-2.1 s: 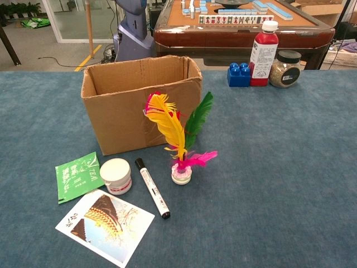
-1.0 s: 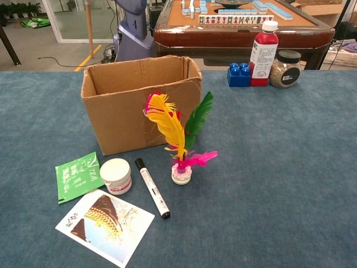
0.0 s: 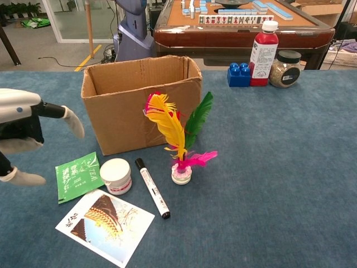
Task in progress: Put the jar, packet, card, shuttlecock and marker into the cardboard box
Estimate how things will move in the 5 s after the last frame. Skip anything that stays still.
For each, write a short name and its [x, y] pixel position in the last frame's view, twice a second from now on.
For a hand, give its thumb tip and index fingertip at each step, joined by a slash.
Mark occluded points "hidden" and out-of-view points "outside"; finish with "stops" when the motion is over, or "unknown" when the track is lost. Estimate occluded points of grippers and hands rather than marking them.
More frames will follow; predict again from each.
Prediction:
small white jar: [117, 176] [117, 176] [117, 176] [117, 176] [117, 176] [116, 177] [112, 181] [111, 181] [107, 182] [103, 173] [78, 112]
five-fingered robot hand: [44, 181]/[81, 137] [76, 186]/[113, 148] [90, 195]/[127, 158] [98, 198]/[137, 162] [98, 197]/[136, 164] [95, 197]/[129, 166] [100, 201]/[128, 172] [100, 199]/[126, 171] [100, 198]/[121, 174] [96, 190]/[118, 164] [72, 129]/[95, 101]

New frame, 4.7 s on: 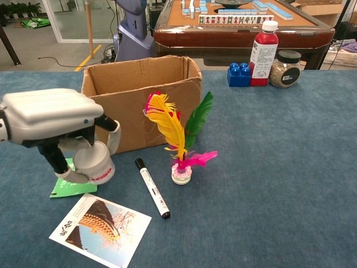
small white jar: [94, 162] [67, 78] [98, 59] hidden hidden hidden hidden hidden hidden hidden hidden
five-fingered robot hand: [87, 180]/[111, 153] [62, 94]/[84, 67] [94, 74]/[111, 49] [111, 69]/[142, 25] [92, 71]/[123, 31] [32, 98]/[62, 66] [16, 164]/[59, 126] [36, 195]/[81, 156] [52, 190]/[87, 155] [58, 190]/[87, 155] [61, 194]/[90, 153]

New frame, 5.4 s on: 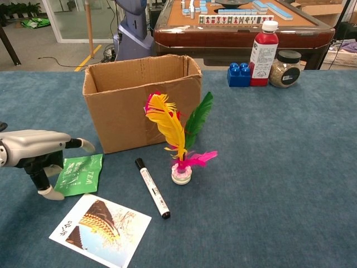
green tea packet: [78, 176] [75, 178] [75, 178] [75, 178] [73, 180] [64, 181] [44, 176] [16, 134] [4, 78] [37, 37] [92, 42]
five-fingered robot hand: [63, 198]/[93, 150] [62, 199]/[90, 158] [63, 200]/[90, 158] [63, 199]/[89, 160] [64, 199]/[87, 163] [59, 197]/[74, 166] [45, 188]/[42, 167] outside outside [42, 52]/[34, 29] [96, 56]/[98, 33]

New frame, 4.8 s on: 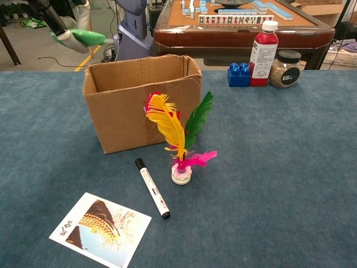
green tea packet: [79, 37] [112, 49] [119, 59] [114, 73] hidden hidden hidden hidden hidden hidden hidden
five-fingered robot hand: [86, 51]/[83, 31] [110, 63]/[120, 36] [115, 73]/[131, 39] [113, 75]/[132, 32] [108, 71]/[129, 23] [89, 64]/[105, 7] [63, 81]/[108, 15] [25, 134]/[81, 65] [0, 207]/[35, 131] [0, 246]/[32, 170] [0, 267]/[38, 199]

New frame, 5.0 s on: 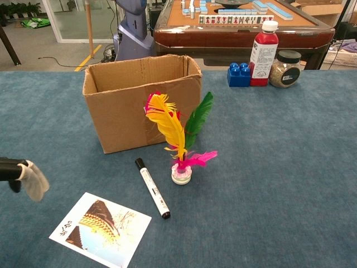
five-fingered robot hand: [0, 267]/[38, 199] [18, 267]/[57, 210] [35, 263]/[72, 213] [49, 258]/[83, 211] [59, 256]/[89, 212] [65, 252]/[90, 215] [68, 250]/[87, 219] [67, 251]/[89, 218] [67, 250]/[98, 202] [66, 254]/[103, 197] [67, 256]/[107, 198]

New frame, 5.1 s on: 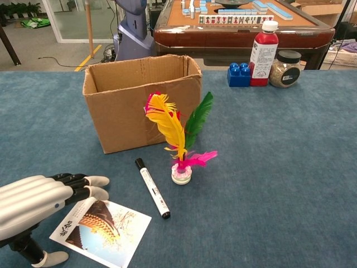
picture postcard: [102, 231] [102, 231] [104, 228] [108, 223] [110, 217] [113, 212] [116, 203] [121, 205] [124, 202] [126, 205] [123, 216]
five-fingered robot hand: [68, 256]/[107, 198] [73, 253]/[111, 199] [77, 248]/[107, 207] [81, 240]/[105, 211] [85, 231]/[102, 213] [91, 220]/[101, 210] [97, 204]/[102, 198] [103, 202]/[106, 199] [109, 198]/[112, 196] [112, 196]/[115, 194] [112, 191]/[115, 190]

